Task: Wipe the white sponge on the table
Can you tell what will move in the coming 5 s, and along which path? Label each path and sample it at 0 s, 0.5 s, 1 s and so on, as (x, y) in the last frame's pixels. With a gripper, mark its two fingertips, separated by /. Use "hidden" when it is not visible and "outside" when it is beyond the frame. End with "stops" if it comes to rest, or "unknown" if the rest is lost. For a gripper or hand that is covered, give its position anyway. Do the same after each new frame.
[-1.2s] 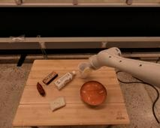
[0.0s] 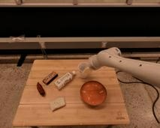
white sponge: (58, 104) (58, 104) (58, 104) (58, 104) (58, 104) (58, 104) (58, 104) (58, 103) (57, 103) (57, 103) (60, 100)
robot's right gripper: (82, 74)/(87, 60) (82, 74)/(87, 60) (82, 74)/(87, 60) (80, 75)/(85, 60) (70, 84)/(71, 67) (62, 99)/(57, 81) (60, 105)/(52, 90) (63, 106)/(55, 92) (64, 107)/(58, 94) (63, 102)/(60, 96) (63, 98)/(63, 97)

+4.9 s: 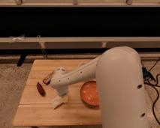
white sponge: (58, 102) (65, 95) (70, 96) (68, 100) (63, 104) (58, 103) (54, 101) (54, 95) (59, 92) (64, 95) (60, 98)
robot's right gripper: (62, 98)/(62, 97) (69, 93)/(69, 92) (77, 93)/(77, 92) (74, 97)/(74, 96) (68, 99)/(67, 98) (63, 98)/(62, 97) (59, 96)/(58, 95) (58, 90)/(57, 90) (63, 87)/(62, 86) (69, 90)/(69, 89) (65, 97)/(65, 96)

